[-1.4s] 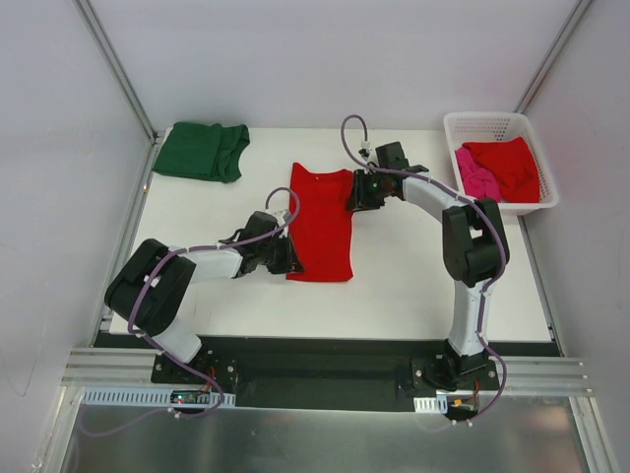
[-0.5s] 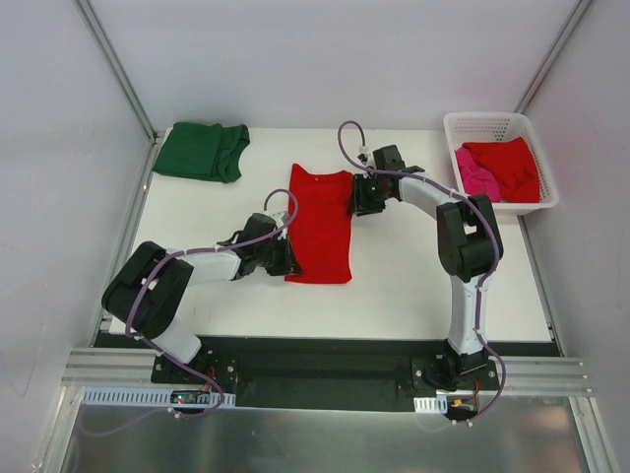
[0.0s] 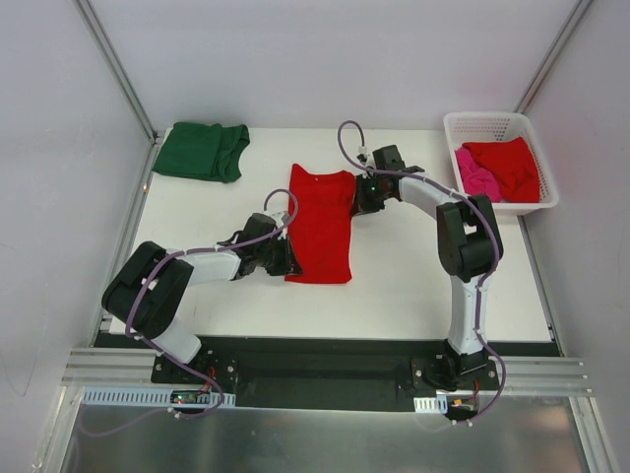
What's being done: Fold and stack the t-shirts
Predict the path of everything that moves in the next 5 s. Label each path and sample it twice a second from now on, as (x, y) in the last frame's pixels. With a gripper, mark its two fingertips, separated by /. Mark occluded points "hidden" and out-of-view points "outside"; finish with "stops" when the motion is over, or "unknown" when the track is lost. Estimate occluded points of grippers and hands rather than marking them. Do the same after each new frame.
robot's left gripper: (300, 272)/(301, 272) (300, 272)/(301, 272) (297, 275)/(298, 275) (277, 271)/(303, 271) (266, 288)/(294, 289) (276, 278)/(302, 280) (277, 278)/(303, 280) (277, 278)/(303, 281) (277, 278)/(303, 281) (280, 280)/(297, 281) (278, 282)/(291, 283)
robot's right gripper: (352, 214)/(352, 214) (350, 204)/(350, 204) (355, 212)/(365, 212) (355, 237)/(366, 237) (348, 283)/(359, 284) (340, 281)/(352, 283) (333, 286)/(345, 290) (321, 285)/(333, 289) (326, 284)/(338, 287) stops

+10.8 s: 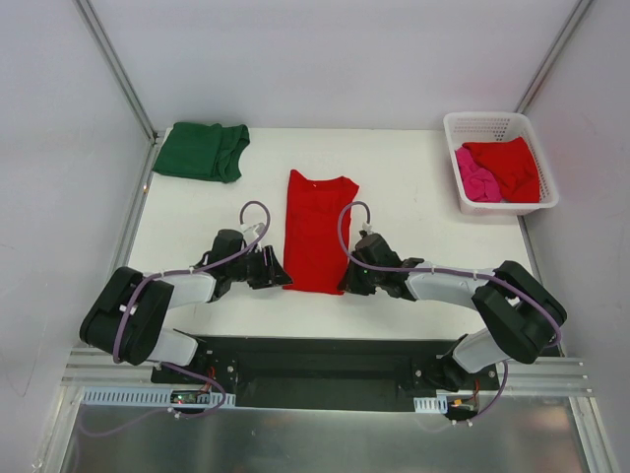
red t-shirt: (317, 233) (318, 230) (319, 227) (320, 220) (321, 211) (320, 191) (318, 187) (317, 217) (315, 248) (314, 244) (315, 238)
robot's left gripper: (284, 281)/(292, 280) (287, 284)/(288, 284) (288, 268)/(288, 268) (290, 250)/(290, 250) (300, 215)/(300, 215) (301, 192)/(301, 192) (299, 196)/(299, 196) (304, 256)/(304, 256) (302, 289)/(303, 289) (299, 276)/(300, 276) (299, 258)/(300, 258)
robot's right gripper: (339, 287)/(341, 288) (340, 288)/(340, 288) (345, 278)/(345, 278) (348, 259)/(348, 259) (354, 227)/(354, 227) (353, 195)/(353, 195) (351, 199)/(351, 199) (356, 256)/(356, 256) (358, 280)/(358, 280) (359, 269)/(359, 269) (346, 243)/(346, 243)

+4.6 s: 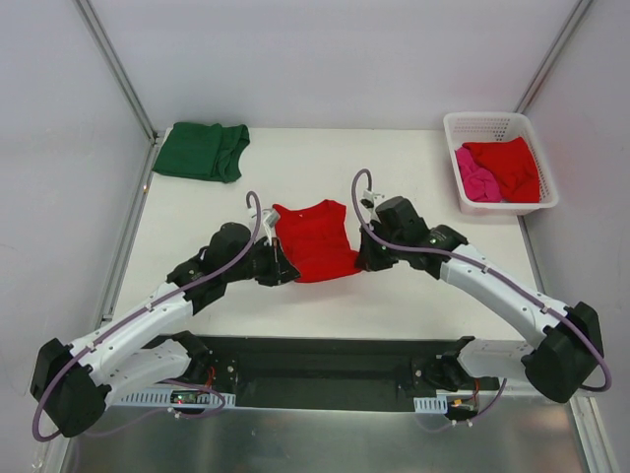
red t-shirt: (314, 242) (315, 238) (314, 231) (314, 224) (312, 213) (313, 208) (313, 229) (311, 252) stops
robot's left gripper: (299, 273)/(300, 273) (299, 257)/(299, 257) (279, 229)/(279, 229) (289, 219)/(290, 219) (288, 196)/(288, 196) (293, 203)/(293, 203) (308, 264)/(308, 264) (297, 295)/(297, 295) (299, 258)/(300, 258) (278, 239)/(279, 239) (280, 240)/(281, 240)
robot's right gripper: (358, 264)/(358, 264) (343, 241)/(343, 241) (335, 223)/(335, 223) (339, 209)/(339, 209) (336, 191)/(336, 191) (339, 203)/(339, 203) (351, 245)/(351, 245) (356, 280)/(356, 280) (342, 247)/(342, 247) (333, 231)/(333, 231) (335, 230)/(335, 230)

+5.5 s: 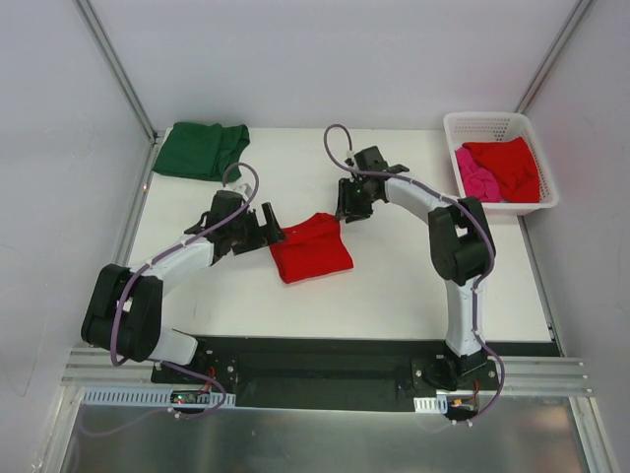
robot's left gripper: (258, 245)/(286, 237) (259, 222)/(285, 217) (281, 229)/(281, 228) (300, 229)/(300, 229) (311, 230)/(312, 230) (314, 240)/(314, 240) stops
robot's right gripper: (336, 220)/(346, 221) (345, 195)/(355, 195) (348, 235)/(348, 235) (334, 240)/(334, 240) (325, 249)/(325, 249) (322, 259)/(322, 259) (323, 265)/(323, 265) (330, 263)/(330, 263) (316, 268)/(316, 268) (300, 264)/(300, 264) (300, 271)/(300, 271)

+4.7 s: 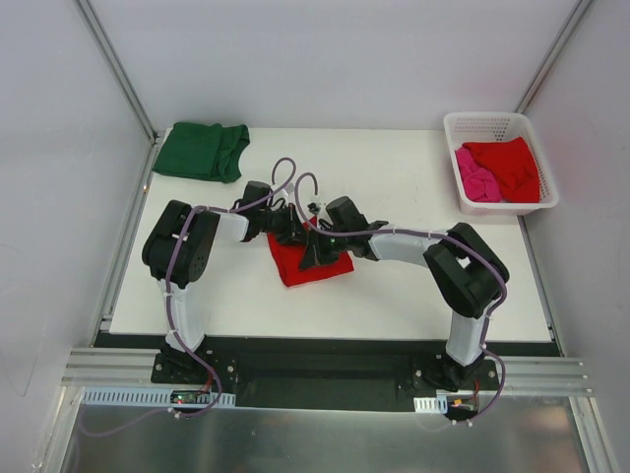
red t-shirt: (310, 251) (310, 251) (310, 251) (310, 251) (310, 251) (310, 251) (310, 251) (310, 249) (310, 245) (314, 239) (319, 238)
robot's left gripper: (313, 240)/(314, 240) (313, 241)/(314, 240) (314, 241)/(314, 241) (308, 233)/(324, 226) (298, 214)/(316, 211) (254, 240)/(282, 233) (248, 247)/(277, 240) (247, 250)/(276, 242) (247, 253)/(277, 245) stops
robot's right gripper: (299, 267)/(299, 267) (299, 272)/(299, 272) (311, 271)/(311, 271) (326, 263)/(326, 263) (327, 275)/(331, 274) (323, 266)/(334, 263) (314, 253)/(314, 253) (300, 267)/(300, 267) (295, 260)/(295, 260) (304, 250)/(304, 250) (311, 247)/(311, 247)

